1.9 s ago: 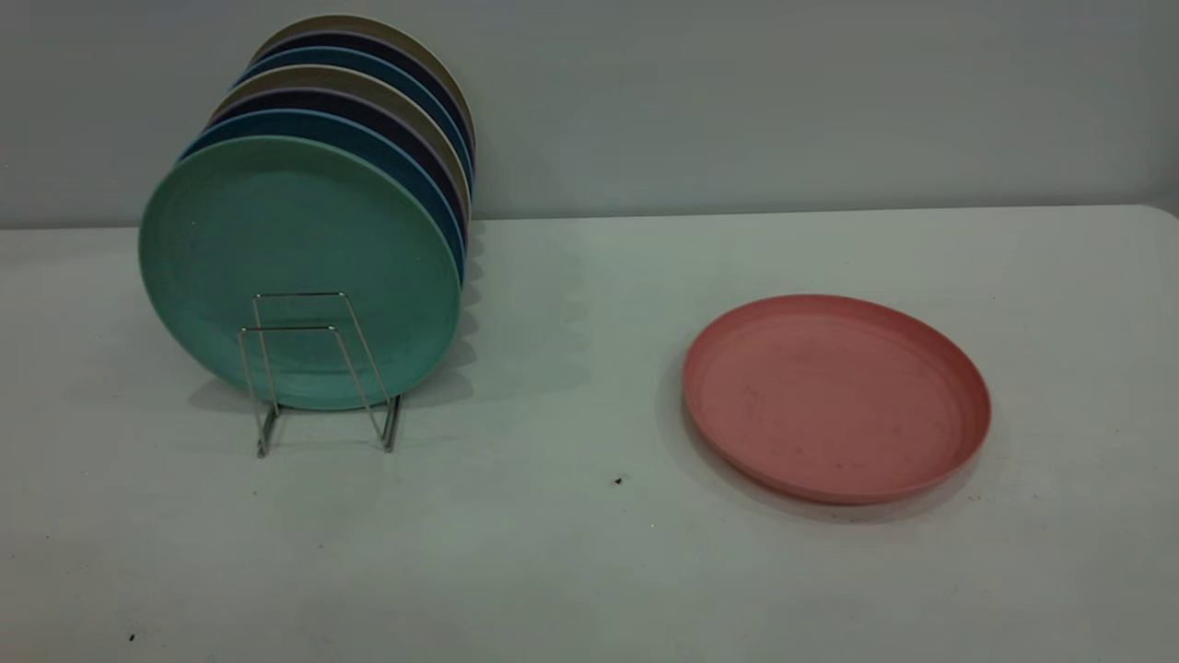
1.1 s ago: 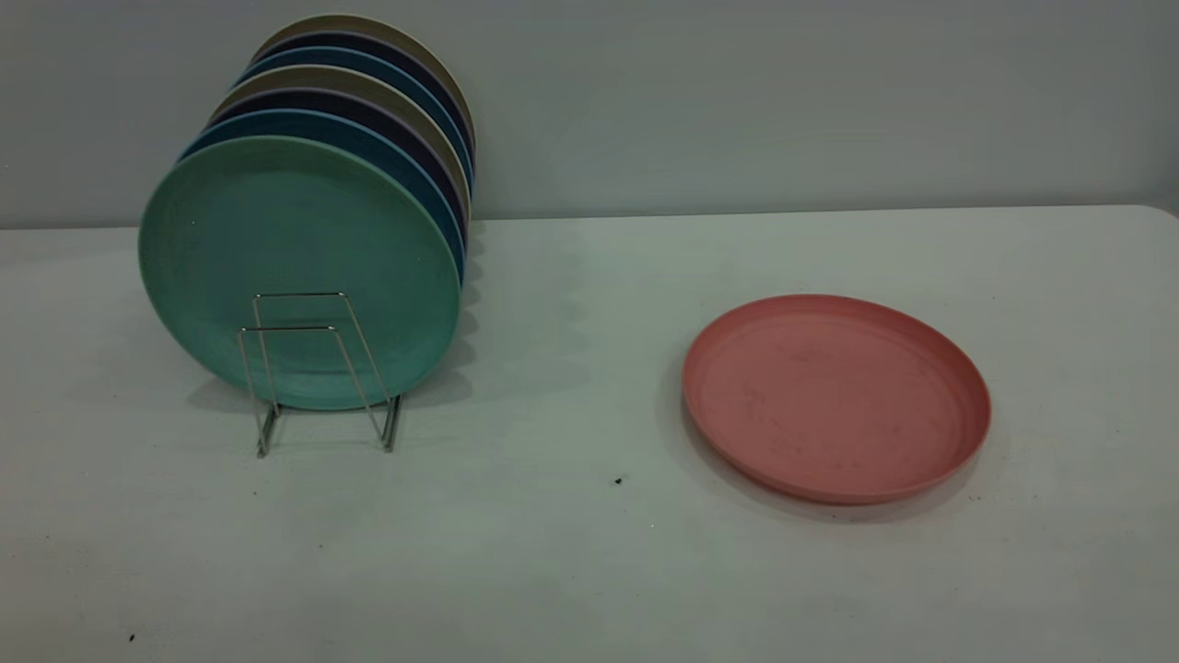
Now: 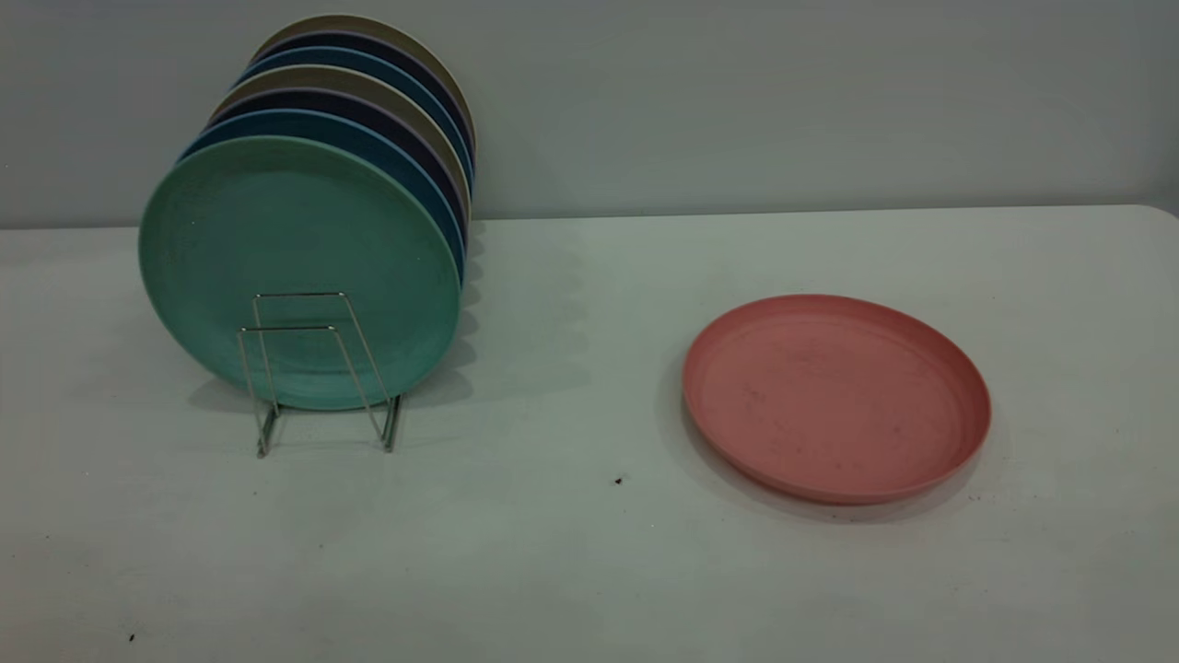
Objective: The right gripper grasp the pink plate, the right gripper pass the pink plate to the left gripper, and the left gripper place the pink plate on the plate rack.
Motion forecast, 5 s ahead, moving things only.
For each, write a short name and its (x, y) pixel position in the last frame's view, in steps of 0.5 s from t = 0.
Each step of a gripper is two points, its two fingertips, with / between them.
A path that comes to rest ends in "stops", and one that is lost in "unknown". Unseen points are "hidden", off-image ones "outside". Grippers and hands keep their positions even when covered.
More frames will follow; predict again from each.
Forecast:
pink plate: (836, 398) (836, 398) (836, 398) (836, 398) (836, 398) (836, 398) (810, 384) (783, 369) (665, 354) (522, 351) (433, 339)
robot's left gripper: outside outside (8, 130)/(74, 93) (73, 145)/(136, 107) (74, 143)/(136, 105) (74, 143)/(136, 105) (74, 141)/(136, 103) (214, 277)/(269, 239) (305, 318)/(350, 276) (305, 321)/(351, 279) (312, 314)/(343, 287)
robot's right gripper: outside outside (1051, 207)/(1117, 229) (971, 305)/(1023, 330) (954, 358)/(1003, 376) (951, 385)/(985, 398) (957, 394)/(958, 395) (951, 342)/(952, 342) (776, 330)/(777, 331) (670, 325)/(671, 325) (596, 300)/(598, 302)

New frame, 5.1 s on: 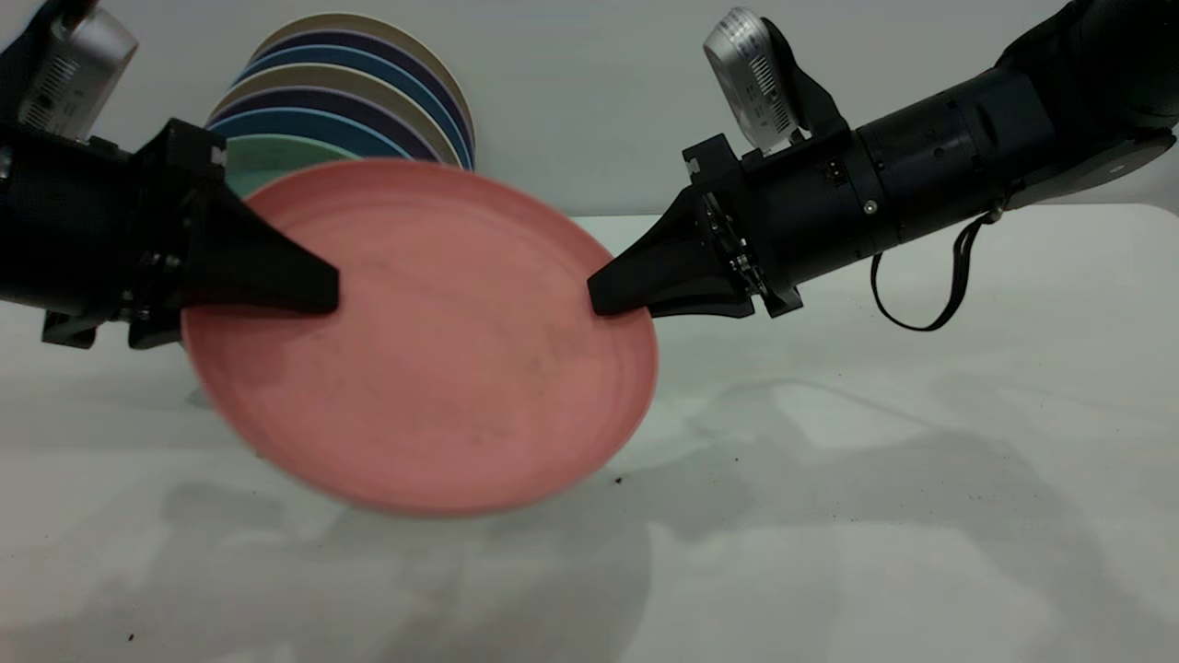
pink plate: (420, 337) (371, 386) (301, 358) (232, 295) (171, 152) (191, 161) (214, 176) (245, 243) (269, 294) (285, 305) (287, 306)
robot's left gripper: (317, 308)/(334, 293) (281, 337)/(292, 332) (250, 300)/(262, 297) (144, 173)/(150, 182) outside/(155, 13) (187, 0)/(188, 17) (217, 68)/(218, 83) (251, 144)/(252, 158) (251, 153)/(254, 181) (242, 108)/(248, 166) outside
robot's right gripper: (594, 298)/(597, 302) (586, 251)/(620, 298) (711, 270)/(734, 308) (824, 390)/(860, 416) (832, 397)/(870, 420) (832, 397)/(870, 420) (832, 397)/(871, 420) (832, 397)/(871, 420) (832, 397)/(871, 421) (833, 397)/(871, 421) (845, 374)/(884, 397)

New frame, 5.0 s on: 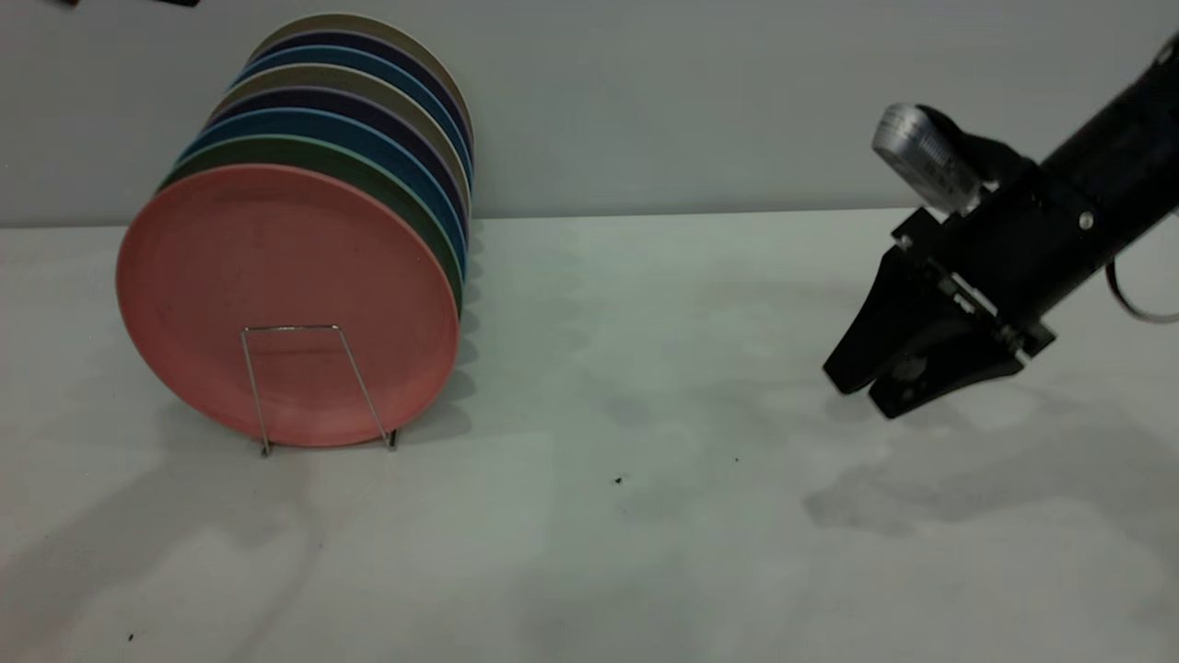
robot's left gripper: outside (46, 102)/(105, 84) outside outside outside outside outside outside outside outside outside
robot's right gripper: (839, 380)/(878, 403) (1007, 254)/(1068, 252) (1092, 135)/(1164, 126) outside outside outside outside outside stops

